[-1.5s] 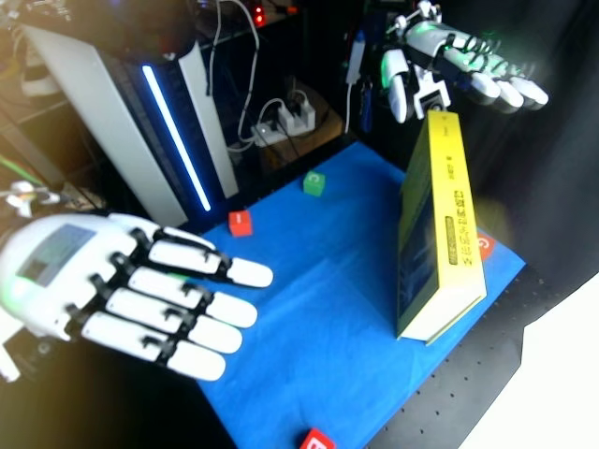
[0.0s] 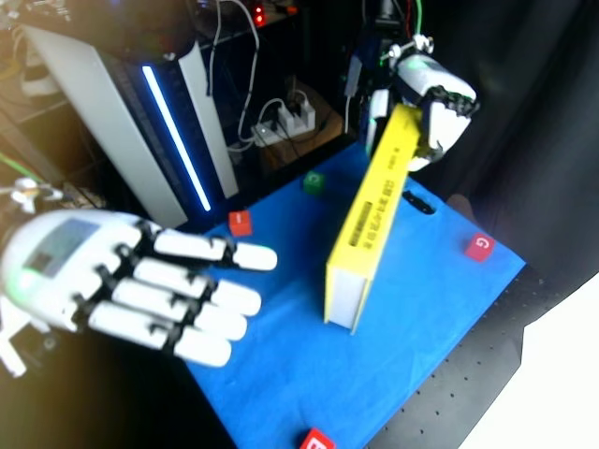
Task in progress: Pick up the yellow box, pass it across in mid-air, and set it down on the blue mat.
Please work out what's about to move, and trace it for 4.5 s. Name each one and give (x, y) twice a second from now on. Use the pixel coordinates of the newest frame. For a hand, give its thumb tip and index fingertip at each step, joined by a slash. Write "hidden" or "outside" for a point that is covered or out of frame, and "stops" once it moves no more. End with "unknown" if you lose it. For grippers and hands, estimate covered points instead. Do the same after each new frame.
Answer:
yellow book-like box: (372, 220) (348, 218) (315, 220) (319, 215) (312, 245) (284, 259) (246, 283) (237, 301) (242, 304) (247, 307)
left robot hand: (212, 254)/(274, 260) (222, 194)/(292, 159) (260, 220)/(358, 203) (261, 225)/(318, 250) (227, 233)/(277, 253) (189, 237)/(234, 260) (161, 258)/(192, 305) (157, 274)/(185, 343) (168, 271)/(204, 337) (178, 269)/(224, 331)
right robot hand: (370, 154)/(411, 166) (361, 142)/(402, 161) (336, 137)/(377, 150) (329, 129)/(365, 144) (358, 132)/(430, 133) (394, 113)/(510, 70) (411, 106)/(530, 52) (408, 110)/(524, 55) (409, 115)/(523, 56) (409, 121)/(521, 58)

